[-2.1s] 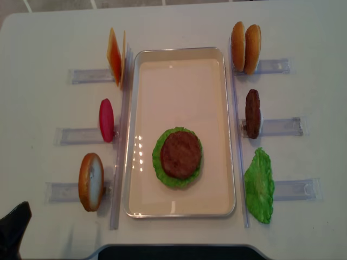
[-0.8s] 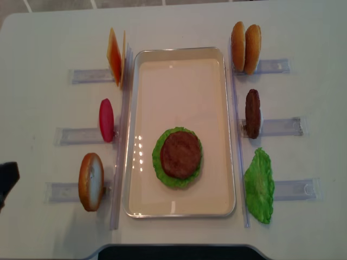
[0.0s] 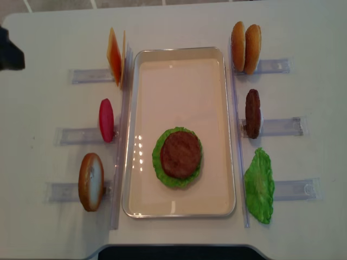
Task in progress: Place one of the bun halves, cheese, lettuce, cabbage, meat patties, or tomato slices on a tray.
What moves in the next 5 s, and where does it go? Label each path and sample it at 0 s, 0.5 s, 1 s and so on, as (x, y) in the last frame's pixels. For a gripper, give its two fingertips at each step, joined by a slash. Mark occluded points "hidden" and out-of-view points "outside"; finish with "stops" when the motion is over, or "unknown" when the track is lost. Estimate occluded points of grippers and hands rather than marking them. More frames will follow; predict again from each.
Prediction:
black robot gripper: (2, 70)/(24, 68) (13, 28)/(41, 19) (19, 20)/(47, 14) (25, 13)/(52, 9) (51, 17)/(77, 15) (98, 34)/(122, 34) (114, 47)/(137, 46) (116, 56)/(138, 55) (120, 59)/(136, 59) (124, 59)/(132, 59) (122, 51)/(129, 52)

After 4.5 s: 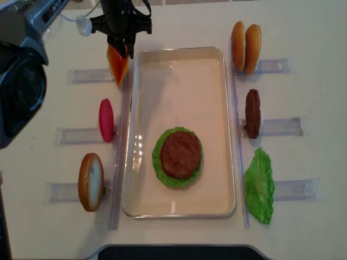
orange cheese slice: (124, 58) (124, 53) (124, 48) (129, 42) (138, 34) (136, 60) (151, 96) (171, 126) (183, 130) (186, 137) (186, 146)
black robot gripper: (124, 58)/(132, 59) (122, 51)/(129, 52) (120, 43)/(125, 44) (123, 36)/(128, 38) (129, 30)/(135, 31) (127, 57)/(133, 57) (141, 94)/(147, 92) (161, 125)/(166, 122) (173, 128)/(179, 126) (176, 134)/(182, 131) (176, 142)/(182, 140)

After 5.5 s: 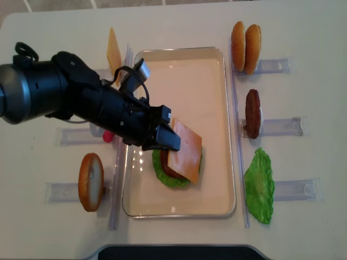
orange cheese slice: (185, 151) (185, 145) (181, 143) (179, 146) (177, 150) (174, 154) stops
black robot gripper: (175, 147)/(180, 145) (175, 141)/(181, 139) (172, 140)/(177, 138) (169, 143)/(175, 140) (163, 147)/(173, 143) (153, 151)/(172, 143) (130, 152)/(155, 151) (84, 118)/(113, 125) (39, 101)/(70, 104) (8, 113)/(35, 111) (1, 142)/(17, 138)

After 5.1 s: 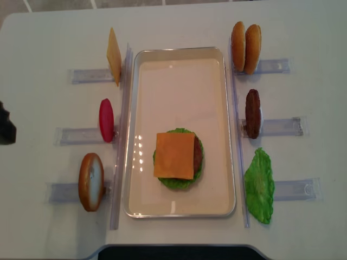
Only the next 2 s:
black robot gripper: (0, 146)/(14, 142) (10, 174)/(20, 171) (20, 202)/(25, 200) (18, 211)/(22, 209) (20, 211)/(24, 208)

